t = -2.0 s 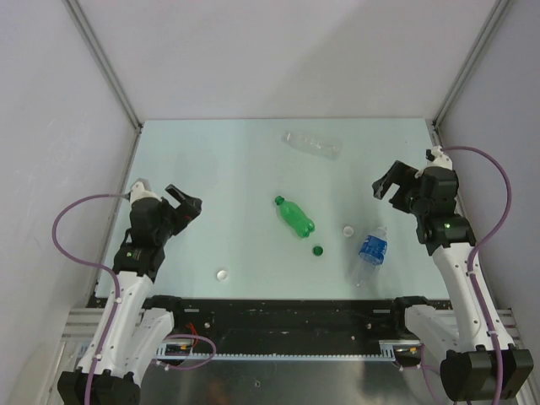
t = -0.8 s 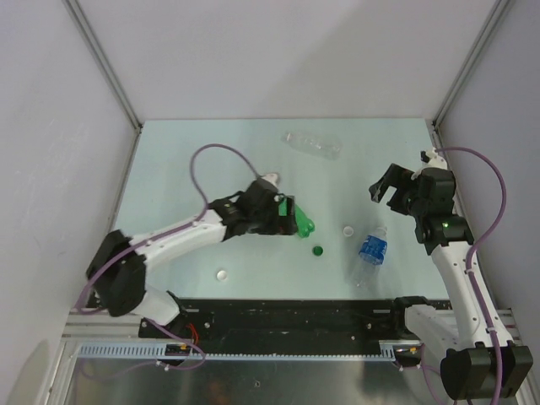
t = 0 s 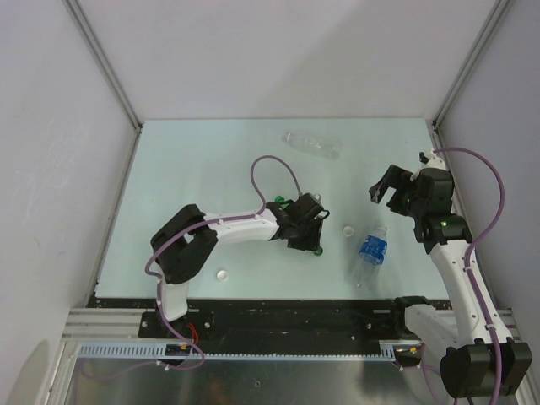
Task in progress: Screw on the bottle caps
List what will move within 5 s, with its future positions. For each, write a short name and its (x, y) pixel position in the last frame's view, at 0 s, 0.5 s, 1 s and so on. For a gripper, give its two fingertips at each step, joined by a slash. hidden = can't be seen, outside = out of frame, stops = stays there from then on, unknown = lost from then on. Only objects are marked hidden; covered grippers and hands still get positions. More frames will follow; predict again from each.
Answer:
green bottle cap: (317, 251) (317, 251) (317, 251) (317, 246) (308, 220) (301, 204) (300, 205) (300, 209) (303, 211) (320, 202) (351, 187)
robot's left gripper: (306, 249)/(319, 251) (309, 249)/(318, 249) (313, 249)/(315, 249) (314, 249)/(314, 249) (311, 203)/(311, 203) (300, 196)/(300, 196) (299, 202)/(299, 202) (299, 205)/(299, 205) (300, 208)/(300, 208) (274, 185)/(297, 215) (244, 196)/(272, 195)
robot's right gripper: (372, 189)/(399, 199) (373, 189)/(400, 199) (372, 189)/(399, 199) (369, 190)/(395, 199) (344, 180)/(360, 185) (299, 198)/(298, 201) (299, 202)/(296, 204) (299, 207)/(296, 208) (300, 211)/(298, 211) (322, 197)/(322, 197) (354, 182)/(357, 182)

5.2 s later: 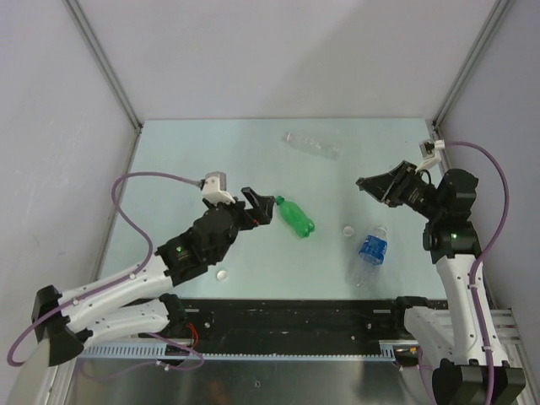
green plastic bottle: (295, 217) (295, 217) (295, 217) (297, 215) (301, 213) (304, 213) (308, 216) (309, 223) (303, 235) (296, 219) (298, 233)
green bottle cap: (360, 183) (368, 190) (370, 193) (371, 194) (371, 194) (372, 194) (358, 199) (342, 208) (331, 221) (329, 220) (328, 214)
robot's left gripper: (245, 201)/(272, 196) (280, 209)/(303, 199) (283, 227)/(305, 214) (290, 226)/(308, 216) (295, 221)/(313, 217) (298, 221)/(315, 221) (295, 208)/(310, 214) (302, 234)/(305, 251) (299, 233)/(300, 253) (291, 219)/(298, 237) (294, 233)/(297, 251)
robot's right gripper: (359, 180)/(364, 181) (369, 187)/(376, 188) (371, 190)/(378, 192) (371, 191)/(378, 193) (372, 191)/(379, 193) (372, 191)/(379, 193) (368, 193)/(375, 194) (335, 209)/(341, 205) (330, 223)/(334, 217) (327, 224)/(331, 216) (326, 217)/(331, 210)

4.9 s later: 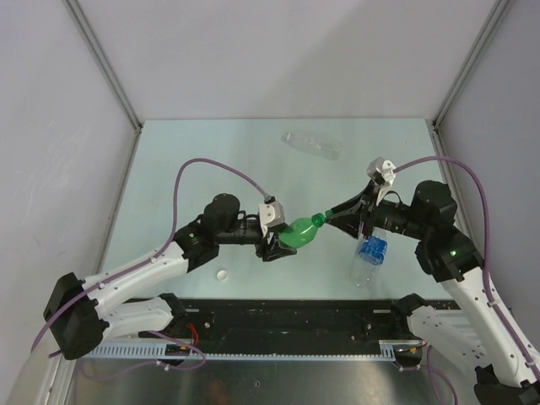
green plastic bottle: (298, 233) (298, 237) (298, 238) (299, 240) (300, 240) (300, 241) (299, 245) (297, 250) (294, 248) (291, 241) (293, 235)
green bottle cap: (328, 214) (324, 215) (322, 217) (323, 219) (322, 222) (322, 221) (320, 223) (313, 228) (312, 227) (308, 224) (309, 215)
robot's left gripper: (293, 232)/(297, 251) (295, 235)/(298, 253) (296, 237)/(298, 255) (297, 239)/(298, 257) (298, 239)/(299, 257) (297, 241)/(299, 258) (298, 246)/(299, 263) (295, 253)/(295, 269) (293, 249)/(292, 264) (293, 239)/(291, 256) (289, 232)/(289, 250)
robot's right gripper: (327, 217)/(331, 210) (323, 218)/(327, 211) (320, 221)/(324, 214) (322, 222)/(325, 214) (322, 225)/(326, 217) (321, 223)/(325, 216) (318, 227)/(322, 219) (311, 233)/(314, 224) (311, 231)/(314, 222) (307, 227)/(310, 217) (304, 224)/(307, 216)

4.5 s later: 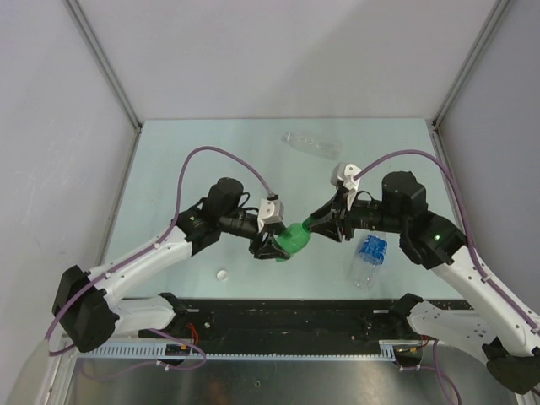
green plastic bottle: (291, 240) (293, 234) (293, 230) (293, 222) (297, 204) (299, 202) (303, 197) (305, 197) (293, 219) (290, 229) (289, 230)
green bottle cap: (308, 224) (309, 214) (309, 209) (308, 204) (310, 189) (311, 186) (318, 180) (318, 183) (308, 209) (306, 219) (303, 219)
robot's left gripper: (292, 238)/(291, 256) (290, 232)/(289, 249) (294, 230)/(295, 246) (291, 222)/(294, 239) (292, 202)/(299, 219) (294, 200)/(302, 216) (302, 195)/(310, 212) (304, 192)/(311, 210) (294, 216)/(295, 235) (289, 225)/(290, 243) (283, 227)/(285, 245)
robot's right gripper: (306, 227)/(309, 218) (304, 223)/(308, 215) (307, 212)/(311, 205) (305, 209)/(310, 203) (307, 188)/(314, 185) (309, 184)/(317, 182) (304, 189)/(320, 185) (308, 209)/(331, 191) (321, 229)/(335, 202) (312, 232)/(320, 208) (308, 229)/(317, 206)

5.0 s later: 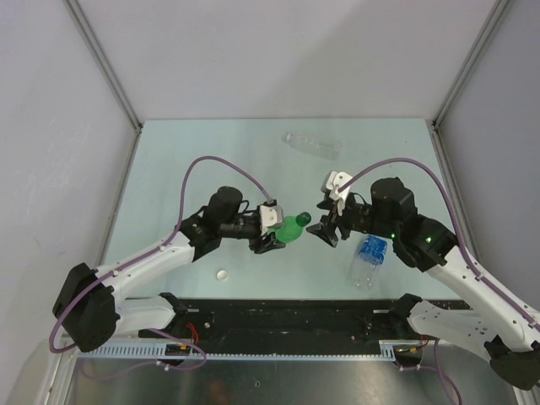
green plastic bottle: (289, 230) (287, 227) (285, 224) (285, 224) (285, 224) (285, 221) (287, 214) (290, 206) (292, 198) stops
green bottle cap: (303, 219) (301, 214) (300, 209) (300, 209) (300, 210) (300, 207) (303, 200) (308, 193) (309, 184) stops
robot's left gripper: (283, 227)/(285, 245) (279, 223)/(283, 240) (278, 222)/(283, 238) (278, 222)/(283, 239) (279, 223)/(283, 239) (279, 221)/(283, 238) (276, 213)/(282, 230) (280, 204)/(288, 221) (284, 195)/(293, 211) (282, 190)/(293, 205) (280, 191)/(291, 205)
robot's right gripper: (307, 228)/(317, 206) (301, 213)/(316, 202) (300, 212)/(314, 203) (298, 213)/(309, 205) (298, 212)/(308, 206) (300, 209)/(307, 205) (300, 201)/(307, 197) (305, 192)/(313, 191) (309, 182)/(316, 183) (307, 176)/(314, 177) (304, 177)/(312, 179)

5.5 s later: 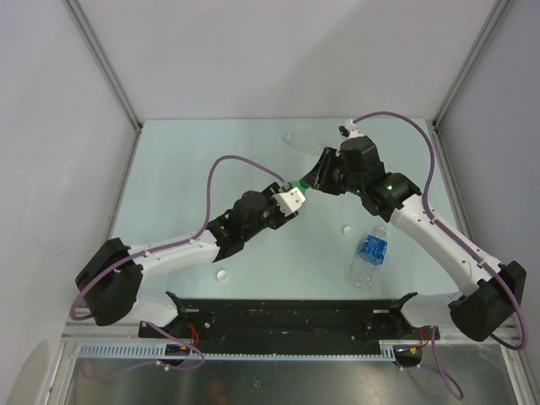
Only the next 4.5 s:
green plastic bottle: (290, 195) (295, 197) (299, 200) (304, 201) (306, 201) (305, 210) (301, 224) (298, 228) stops
green bottle cap: (306, 181) (310, 183) (314, 186) (316, 188) (319, 189) (317, 195) (312, 211) (309, 216) stops
robot's left gripper: (281, 193)/(292, 207) (291, 195)/(301, 210) (294, 198)/(304, 212) (302, 196)/(312, 211) (309, 192)/(319, 208) (304, 204)/(310, 220) (302, 220)/(302, 239) (299, 226)/(299, 244) stops
robot's right gripper: (304, 180)/(312, 182) (311, 182)/(319, 184) (311, 184)/(321, 185) (306, 188)/(324, 190) (303, 192)/(331, 190) (311, 195)/(338, 179) (318, 239)/(326, 201) (311, 238)/(314, 206) (308, 233)/(312, 206) (308, 231)/(311, 208)

